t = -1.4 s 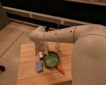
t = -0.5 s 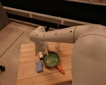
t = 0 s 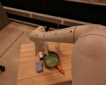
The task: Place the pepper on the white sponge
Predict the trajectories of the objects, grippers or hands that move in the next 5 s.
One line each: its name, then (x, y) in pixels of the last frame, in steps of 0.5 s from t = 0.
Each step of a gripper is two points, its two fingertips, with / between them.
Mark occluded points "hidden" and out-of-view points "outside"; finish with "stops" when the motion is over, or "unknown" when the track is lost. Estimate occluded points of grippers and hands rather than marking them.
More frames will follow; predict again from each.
robot's right gripper: (37, 56)/(47, 55) (37, 56)/(47, 55) (36, 55)/(46, 53) (38, 57)/(49, 54) (45, 62)/(57, 61) (45, 63)/(57, 62) (45, 62)/(56, 60) (55, 64)/(65, 64) (56, 65)/(66, 65) (55, 69)/(65, 67) (58, 71)/(67, 70)

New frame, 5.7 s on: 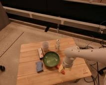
orange-red pepper: (61, 69) (61, 69) (61, 69) (61, 69) (61, 69) (61, 70) (62, 72) (63, 71) (58, 65) (46, 64) (44, 64)
robot's right gripper: (59, 72)/(68, 70) (61, 72)/(69, 69) (58, 69)/(66, 64) (55, 70)/(63, 65) (56, 71)/(63, 66) (56, 71)/(60, 69) (60, 71)/(61, 70) (63, 70)/(63, 69) (56, 62)/(57, 62) (42, 63)/(43, 63) (42, 64)/(42, 63)

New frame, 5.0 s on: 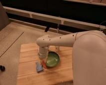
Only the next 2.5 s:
orange-red pepper: (44, 64) (42, 65) (40, 65) (38, 65) (38, 64) (39, 64)
robot's right gripper: (42, 64)/(42, 63) (40, 63)/(41, 63) (39, 65)/(40, 65) (35, 67)/(38, 65) (33, 67)/(41, 61) (33, 67)/(42, 60)

